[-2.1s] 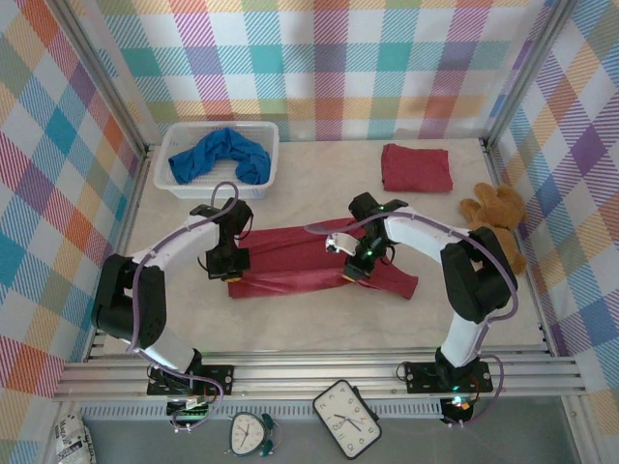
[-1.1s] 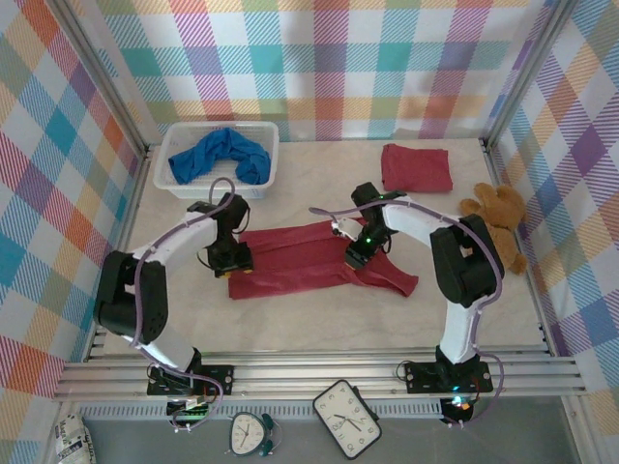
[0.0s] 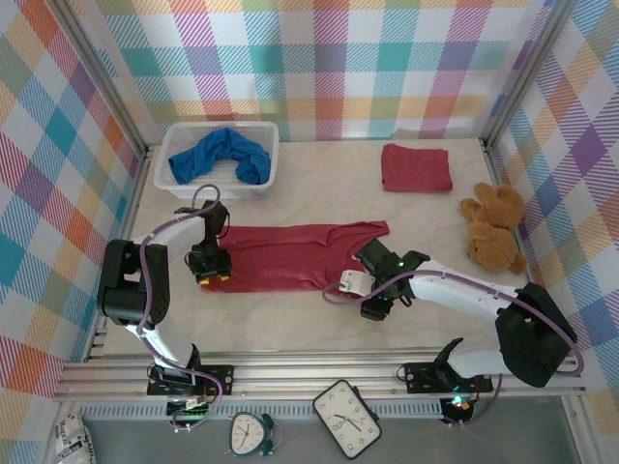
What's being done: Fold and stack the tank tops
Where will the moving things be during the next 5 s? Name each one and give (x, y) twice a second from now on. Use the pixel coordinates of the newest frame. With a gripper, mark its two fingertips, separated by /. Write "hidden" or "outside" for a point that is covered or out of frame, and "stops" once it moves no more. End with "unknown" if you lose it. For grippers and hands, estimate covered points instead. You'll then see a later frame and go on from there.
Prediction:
robot's left gripper: (208, 281)/(221, 279) (212, 281)/(226, 278) (215, 283)/(229, 279) (215, 282)/(229, 278) (215, 273)/(229, 269) (225, 243)/(237, 240) (220, 257)/(232, 255) (227, 281)/(241, 278) (214, 283)/(233, 277) (221, 289)/(233, 285) (225, 288)/(228, 287)
robot's right gripper: (367, 311)/(371, 293) (372, 314)/(375, 300) (377, 296)/(377, 295) (377, 278)/(379, 277) (384, 275)/(390, 270) (387, 252)/(402, 242) (324, 279)/(339, 274) (333, 265)/(347, 260) (313, 261)/(328, 250) (253, 327)/(264, 310) (247, 335)/(253, 320)

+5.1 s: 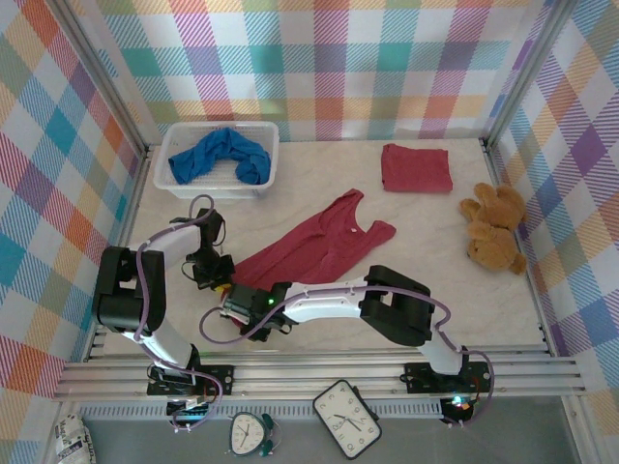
red tank top: (301, 266) (319, 251) (326, 245) (330, 242) (334, 240) (335, 239) (336, 239) (323, 245) (305, 254) (301, 266) (307, 259)
robot's left gripper: (226, 288)/(227, 287) (243, 265)/(244, 265) (285, 229)/(286, 229) (301, 219)/(306, 218) (302, 207)/(314, 205) (269, 229)/(284, 227) (276, 244)/(285, 242) (278, 244)/(278, 244) (255, 231)/(255, 231) (275, 224)/(275, 224) (297, 213)/(297, 213)
robot's right gripper: (250, 330)/(253, 323) (269, 300)/(270, 299) (315, 262)/(316, 261) (335, 255)/(338, 255) (351, 256)/(357, 256) (338, 251)/(349, 245) (310, 290)/(319, 275) (310, 291)/(312, 286) (284, 297)/(285, 296) (295, 286)/(296, 285) (321, 268)/(323, 268)

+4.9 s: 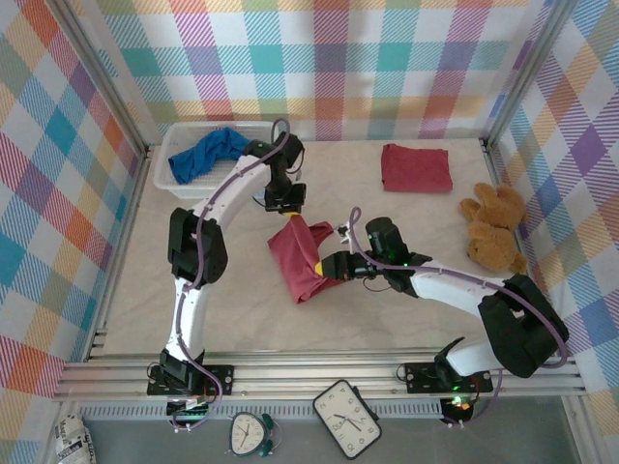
red tank top: (306, 260) (310, 256) (312, 255) (313, 254) (316, 255) (318, 257) (317, 257) (316, 256) (318, 251) (334, 226) (362, 186)
robot's left gripper: (294, 213)/(294, 213) (311, 215)/(312, 214) (312, 205)/(325, 203) (274, 231)/(287, 230) (270, 247)/(281, 246) (272, 276)/(286, 273) (275, 252)/(292, 250) (284, 256)/(295, 255) (293, 256)/(294, 255) (310, 223)/(311, 223) (338, 180)/(339, 180)
robot's right gripper: (316, 269)/(317, 269) (337, 269)/(340, 269) (354, 267)/(360, 267) (328, 276)/(337, 273) (330, 278)/(341, 275) (344, 261)/(360, 259) (337, 273)/(354, 273) (335, 274)/(349, 274) (332, 269)/(335, 269) (355, 239)/(357, 239) (387, 190)/(389, 189)

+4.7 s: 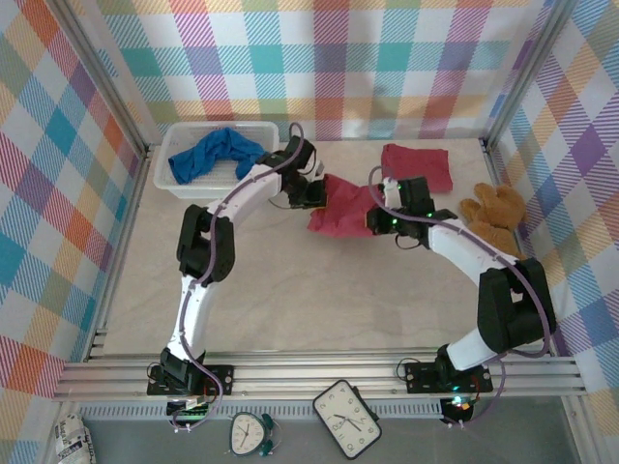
red tank top: (346, 208) (373, 171) (398, 168) (405, 171) (412, 167) (420, 170) (426, 171) (428, 171) stops
folded red tank top: (416, 168) (416, 168) (416, 168) (416, 168) (419, 168) (424, 168) (429, 169) (430, 169) stops
robot's left gripper: (323, 206)/(324, 206) (350, 172)/(351, 171) (369, 173)/(370, 173) (367, 172)/(373, 172) (364, 171)/(375, 171) (362, 175)/(375, 175) (359, 180)/(373, 181) (353, 167)/(369, 170) (346, 168)/(363, 171) (342, 171)/(359, 174) (340, 173)/(357, 176)
robot's right gripper: (368, 219)/(371, 219) (399, 180)/(402, 179) (419, 170)/(422, 169) (424, 169)/(426, 168) (430, 157)/(433, 156) (441, 160)/(444, 159) (454, 174)/(465, 172) (462, 165)/(476, 163) (439, 156)/(453, 157) (441, 172)/(456, 176) (434, 170)/(454, 172)

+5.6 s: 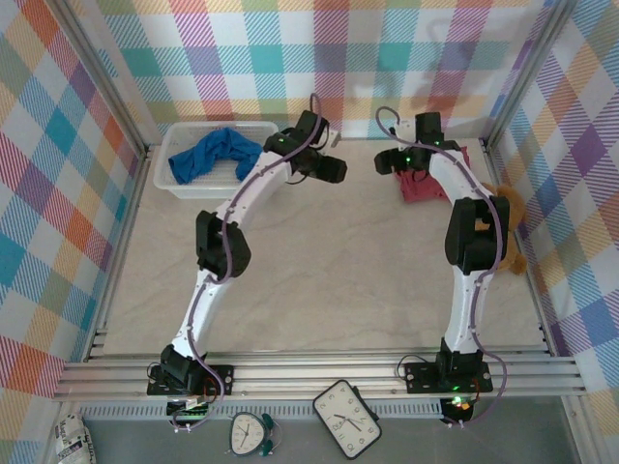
blue tank top: (221, 155) (221, 155) (221, 155) (222, 157) (229, 149) (271, 181) (302, 244) (305, 252) stops
robot's left gripper: (318, 167)/(338, 173) (231, 159)/(255, 160) (249, 162)/(268, 158) (260, 164)/(260, 164) (241, 116)/(241, 115) (249, 92)/(250, 92) (310, 211)/(311, 210) (275, 231)/(284, 224) (250, 261)/(270, 252) (257, 281)/(273, 273) (268, 263)/(269, 262)
robot's right gripper: (378, 164)/(400, 158) (342, 174)/(368, 167) (355, 179)/(382, 177) (368, 184)/(395, 186) (360, 185)/(383, 188) (358, 188)/(380, 187) (354, 240)/(375, 229) (339, 278)/(358, 270) (332, 275)/(347, 273) (332, 278)/(342, 277) (337, 277)/(338, 277)

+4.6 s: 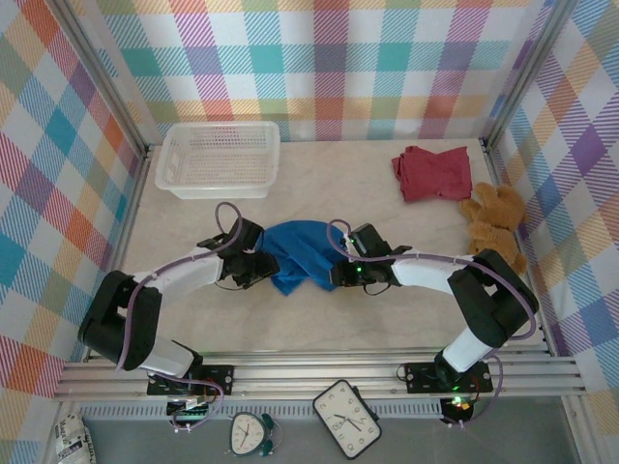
blue tank top: (304, 253) (302, 253) (296, 249) (269, 239) (224, 244) (313, 257) (331, 251) stops
robot's left gripper: (260, 278)/(274, 271) (268, 260)/(268, 260) (259, 228)/(259, 228) (210, 192)/(211, 192) (187, 153)/(187, 153) (321, 177)/(324, 177) (308, 186)/(324, 187) (242, 223)/(256, 229) (246, 234)/(256, 241) (246, 232)/(253, 237) (252, 233)/(252, 233)
robot's right gripper: (333, 278)/(341, 277) (338, 276)/(338, 276) (337, 242)/(338, 242) (308, 226)/(309, 226) (292, 229)/(292, 228) (385, 222)/(386, 222) (400, 212)/(403, 213) (359, 243)/(373, 242) (342, 289)/(358, 286) (352, 308)/(368, 306) (338, 321)/(357, 315)

